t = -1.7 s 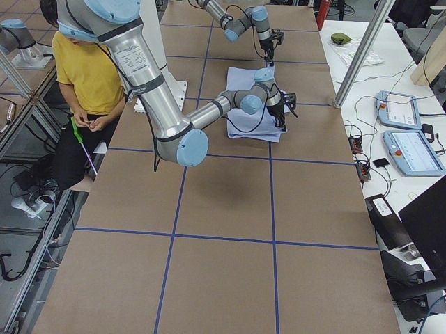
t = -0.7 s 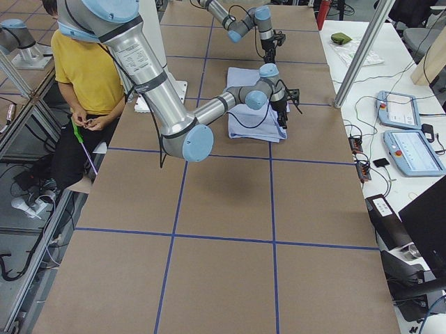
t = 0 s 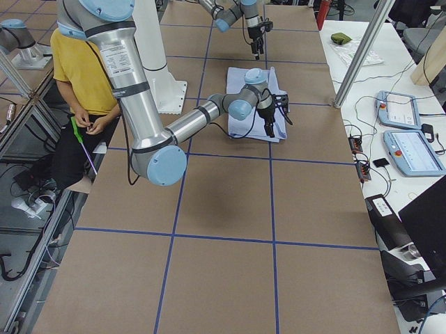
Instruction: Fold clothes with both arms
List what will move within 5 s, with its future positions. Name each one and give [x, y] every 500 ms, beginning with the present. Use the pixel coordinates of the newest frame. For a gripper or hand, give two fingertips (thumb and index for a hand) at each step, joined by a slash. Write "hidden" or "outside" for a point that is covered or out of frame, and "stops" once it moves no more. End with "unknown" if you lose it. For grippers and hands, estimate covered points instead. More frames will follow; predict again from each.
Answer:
light blue shirt: [256, 104] [256, 104] [256, 104] [255, 103] [254, 101] [253, 99] [259, 93] [265, 86] [270, 81] stops
robot's left gripper: [261, 56]/[257, 61] [240, 65]/[238, 70] [234, 69]/[233, 74] [232, 70]/[232, 75] [231, 74]/[231, 74] [238, 67]/[238, 67] [264, 57]/[264, 57] [293, 59]/[293, 60] [296, 58]/[294, 62] [290, 52]/[286, 60] [290, 52]/[286, 60]
robot's right gripper: [273, 123]/[273, 137] [269, 126]/[269, 140] [269, 125]/[269, 139] [269, 124]/[269, 139] [269, 124]/[268, 139] [268, 124]/[267, 138] [267, 121]/[266, 135] [264, 109]/[263, 123] [261, 97]/[258, 111] [249, 89]/[242, 100] [241, 91]/[232, 100]

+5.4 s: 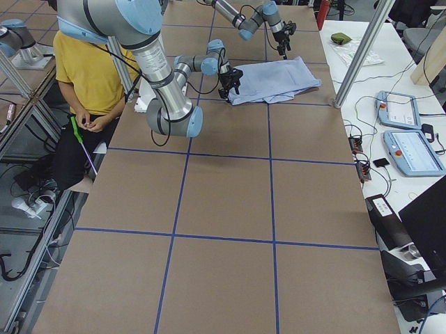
robot's left gripper: [289, 52]/[286, 60] [289, 52]/[285, 60] [288, 52]/[284, 60] [287, 53]/[283, 61] [286, 53]/[283, 61] [259, 69]/[258, 72] [222, 73]/[223, 75] [211, 79]/[213, 82] [212, 82]/[213, 84] [213, 83]/[215, 84] [215, 85]/[217, 87]
robot's right gripper: [238, 95]/[229, 103] [234, 97]/[228, 103] [232, 99]/[229, 101] [232, 97]/[232, 97] [234, 99]/[233, 100] [230, 106]/[230, 107] stops

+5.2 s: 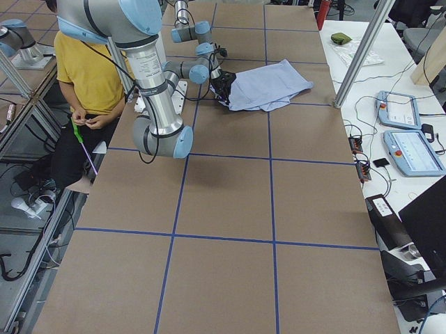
light blue shirt: [264, 87] [254, 89] [243, 91] [236, 92] [236, 92] [240, 92] [245, 92] [250, 92] [254, 93] [258, 93] [261, 93]
robot's left gripper: [215, 85]/[216, 87] [214, 84]/[214, 84] [210, 75]/[211, 75] [203, 59]/[203, 59] [207, 55]/[207, 55] [226, 59]/[226, 59] [245, 58]/[245, 58] [260, 63]/[260, 63] [270, 68]/[270, 69] [279, 77]/[279, 77] [285, 76]/[285, 76]
robot's right gripper: [229, 105]/[228, 105] [228, 104]/[228, 105] [209, 91]/[208, 91] [193, 83]/[193, 83] [199, 80]/[199, 80] [221, 79]/[221, 80] [242, 81]/[242, 81] [257, 85]/[257, 85] [268, 91]/[268, 91] [272, 96]/[272, 97] [276, 98]/[276, 99]

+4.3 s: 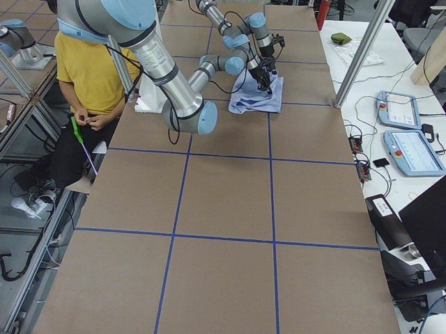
hand on the left: [87, 120]/[85, 125] [89, 120]/[87, 125] [90, 120]/[89, 125] [90, 120]/[89, 125] [90, 120]/[88, 127] [88, 121]/[86, 127] [86, 122]/[83, 127] [90, 118]/[87, 124] [94, 114]/[92, 120] stops
hand on the right: [88, 120]/[88, 124] [88, 121]/[87, 126] [88, 123]/[86, 128] [89, 121]/[86, 126] [89, 118]/[87, 123] [87, 122]/[86, 127] [84, 126]/[85, 132] [89, 121]/[89, 126] [94, 115]/[92, 120] [97, 107]/[93, 112] [96, 107]/[93, 112]
robot's left gripper: [275, 75]/[275, 75] [283, 77]/[283, 77] [287, 72]/[287, 74] [284, 57]/[281, 64] [284, 52]/[280, 58] [282, 47]/[279, 53] [281, 46]/[279, 51] [276, 52]/[273, 57] [264, 63]/[261, 68] [256, 70]/[254, 75] [253, 75]/[252, 76]
robot's right gripper: [271, 94]/[271, 94] [274, 98]/[274, 98] [280, 93]/[278, 98] [277, 81]/[273, 92] [275, 86]/[271, 95] [284, 97]/[281, 105] [297, 99]/[294, 107] [294, 89]/[292, 99] [291, 90]/[290, 101] stops

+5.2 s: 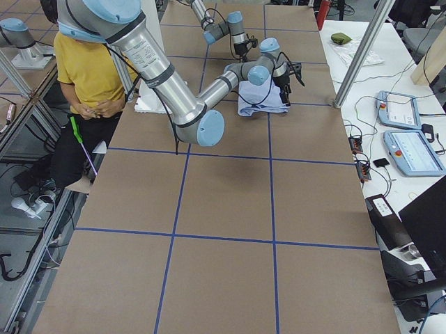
robot's left gripper: [247, 76]/[247, 76] [239, 72]/[238, 73] [242, 65]/[238, 68] [244, 63]/[239, 66] [244, 63]/[240, 66] [244, 63]/[240, 66] [244, 63]/[240, 66] [246, 48]/[241, 52] [254, 18]/[246, 24] outside/[246, 4] outside/[244, 3]
robot's right gripper: [290, 94]/[289, 106] [280, 94]/[279, 106] [255, 89]/[252, 100] [247, 94]/[245, 102] [247, 106]/[247, 106] [246, 109]/[246, 109] [251, 99]/[250, 103] [262, 100]/[260, 111] [269, 132]/[273, 146] [249, 189]/[258, 208] [212, 221]/[214, 245]

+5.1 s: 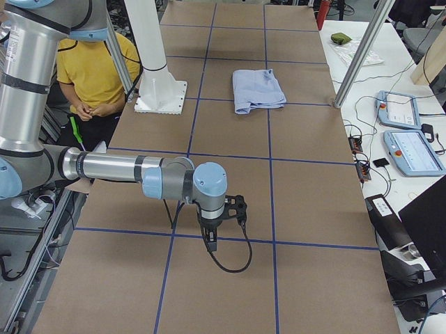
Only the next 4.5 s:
hand on the left: [92, 113]/[90, 120] [92, 117]/[88, 124] [91, 121]/[86, 128] [90, 120]/[87, 126] stops
hand on the right: [94, 109]/[91, 115] [93, 117]/[89, 123] [91, 124]/[87, 130] [90, 121]/[88, 127] stops
robot's left gripper: outside/[244, 3] outside/[238, 4] outside/[235, 0] outside stops

